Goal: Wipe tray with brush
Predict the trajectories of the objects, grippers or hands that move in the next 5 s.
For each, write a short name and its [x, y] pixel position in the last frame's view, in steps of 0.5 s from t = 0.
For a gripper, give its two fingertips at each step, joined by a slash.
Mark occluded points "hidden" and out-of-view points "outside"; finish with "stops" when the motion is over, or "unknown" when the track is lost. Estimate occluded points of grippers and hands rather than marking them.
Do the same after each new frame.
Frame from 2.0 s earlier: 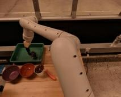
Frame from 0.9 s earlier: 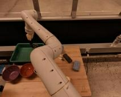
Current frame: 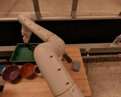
black dish brush: [31, 47] [30, 47] [29, 48] [28, 49] [30, 48] [33, 47] [32, 46] [29, 47] [26, 50] [30, 51] [33, 47]
robot's right gripper: [27, 42]/[27, 42] [25, 43]/[26, 42] [23, 43]/[24, 42] [24, 45]/[25, 45] [26, 44]/[26, 44] [29, 42]/[29, 41] [30, 42]/[30, 41] [23, 42]/[24, 41] [21, 45]/[21, 45] [26, 46]/[26, 45] [29, 43]/[29, 42]

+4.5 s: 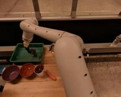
black dish brush: [30, 51] [33, 47] [26, 47] [22, 49] [27, 53] [36, 50] [30, 48] [28, 48] [30, 50] [31, 52] [30, 48]
robot's right gripper: [26, 46]/[26, 45] [29, 43]/[29, 42] [23, 41]/[23, 41] [16, 44]/[16, 44] [23, 49]/[23, 48] [31, 45]/[32, 44] [27, 41]/[27, 41] [18, 45]/[18, 45] [20, 50]/[20, 49] [28, 46]/[29, 45] [29, 42]/[29, 41]

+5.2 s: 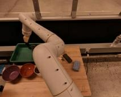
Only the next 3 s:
black dish brush: [30, 46] [25, 50] [22, 53] [33, 52] [34, 48] [27, 49] [21, 54]
robot's right gripper: [26, 42]/[26, 41] [18, 45]/[18, 44] [19, 50]/[19, 49] [29, 48]/[29, 47] [31, 43]/[31, 42] [24, 44]/[24, 43] [19, 49]/[19, 48]

